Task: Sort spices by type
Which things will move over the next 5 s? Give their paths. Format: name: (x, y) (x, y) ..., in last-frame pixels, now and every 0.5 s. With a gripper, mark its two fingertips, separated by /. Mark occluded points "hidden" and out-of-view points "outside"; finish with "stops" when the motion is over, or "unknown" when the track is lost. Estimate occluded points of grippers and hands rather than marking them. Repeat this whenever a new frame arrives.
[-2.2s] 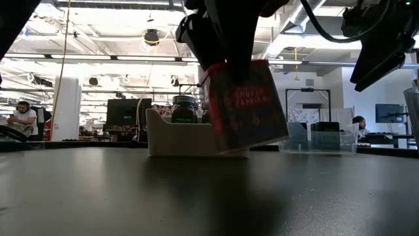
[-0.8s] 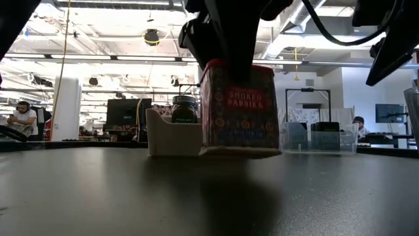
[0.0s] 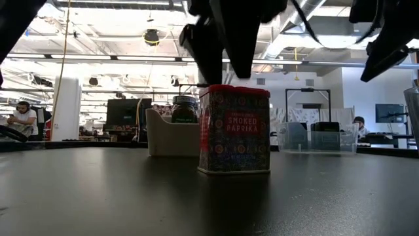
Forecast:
smoked paprika tin with red lid: (234, 129) (234, 129) (234, 129) (234, 129) (234, 129) (236, 130) (222, 129) (208, 129) stops
robot's left gripper: (212, 96)/(235, 83) (200, 53)/(204, 46) (155, 62)/(143, 50) (98, 51)/(76, 19) (90, 60)/(64, 33) (90, 61)/(64, 35) (90, 61)/(65, 35) (89, 64)/(62, 40) stops
robot's right gripper: (368, 67)/(363, 82) (347, 54)/(336, 72) (261, 20)/(255, 45) (217, 40)/(214, 59) (224, 78)/(216, 91) (242, 92)/(227, 100) (223, 98)/(212, 107) (209, 93)/(202, 103) stops

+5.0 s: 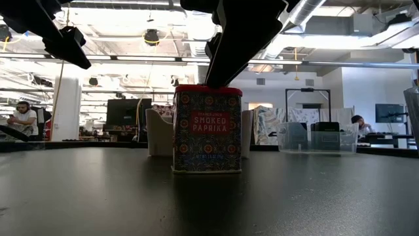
smoked paprika tin with red lid: (207, 129) (201, 129) (203, 129) (213, 130) (215, 130) (215, 130) (216, 130) (217, 130) (218, 130) (211, 127) (214, 91)
robot's right gripper: (207, 91)/(203, 103) (199, 86)/(195, 98) (199, 85)/(198, 102) (214, 90)/(210, 103) (200, 66)/(204, 87) (217, 73)/(201, 86) (210, 86)/(196, 94) (233, 116)/(214, 118) (222, 112)/(206, 115) (210, 110)/(203, 114) (192, 78)/(193, 91)

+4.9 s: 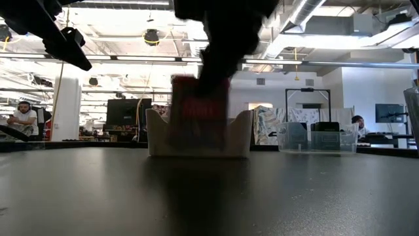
smoked paprika tin with red lid: (199, 113) (275, 5) hidden hidden hidden hidden hidden hidden hidden hidden hidden
robot's right gripper: (199, 98)/(199, 107) outside outside outside outside outside outside outside outside outside outside

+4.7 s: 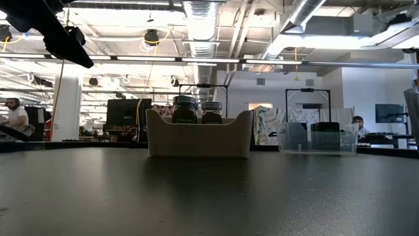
robot's left gripper: (92, 63)/(68, 38) (92, 63)/(68, 38) (91, 63)/(69, 38) (90, 64)/(70, 37) (94, 64)/(80, 38) (110, 62)/(115, 36) (123, 49)/(113, 27) (33, 38)/outside outside outside outside
robot's right gripper: outside outside outside outside outside/(289, 19) (270, 23)/(288, 39) (304, 34)/(318, 44) (313, 42)/(325, 48) (313, 42)/(325, 48) (312, 41)/(325, 47) (309, 49)/(322, 53)

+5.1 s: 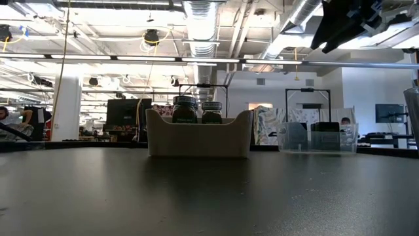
robot's left gripper: outside outside outside outside outside outside (27, 85)/(1, 77) (72, 94)/(63, 89) (100, 66)/(97, 56) (117, 72)/(128, 61) (139, 74)/(173, 56)
robot's right gripper: (309, 50)/(322, 53) (310, 49)/(322, 52) (310, 49)/(322, 52) (310, 49)/(322, 52) (310, 49)/(322, 52) (311, 50)/(323, 53) (312, 50)/(324, 53) (315, 53)/(326, 54) (317, 54)/(326, 54) (321, 57)/(328, 56) (326, 60)/(331, 57)

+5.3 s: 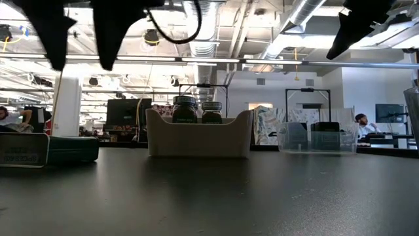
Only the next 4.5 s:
dark green spice tin: (46, 150) (46, 150) (56, 150) (67, 150) (73, 149) (73, 149) (73, 149) (73, 149) (73, 149) (83, 149)
robot's left gripper: (65, 72)/(107, 72) (25, 116)/(73, 124) (12, 153)/(63, 160) (11, 153)/(65, 159) (12, 153)/(69, 159) (30, 157)/(85, 158) (15, 168)/(95, 162) outside/(70, 167) outside (17, 126)/(68, 146)

